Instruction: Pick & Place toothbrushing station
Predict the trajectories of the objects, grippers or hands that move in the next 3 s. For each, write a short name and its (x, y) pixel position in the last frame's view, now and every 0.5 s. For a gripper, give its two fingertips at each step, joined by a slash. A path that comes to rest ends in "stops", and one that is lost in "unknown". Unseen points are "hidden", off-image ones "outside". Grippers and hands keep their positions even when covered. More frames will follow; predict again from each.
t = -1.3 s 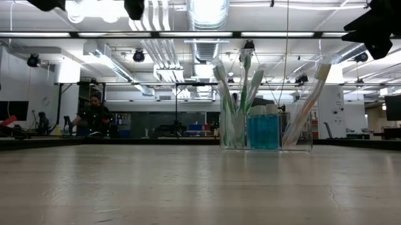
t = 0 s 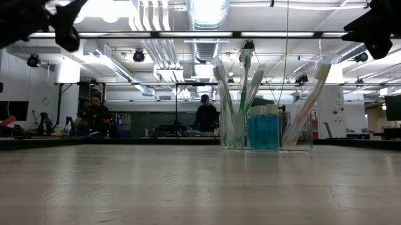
robot's left gripper: (90, 1)/outside (94, 21)/(84, 7) (95, 26)/(86, 13) stops

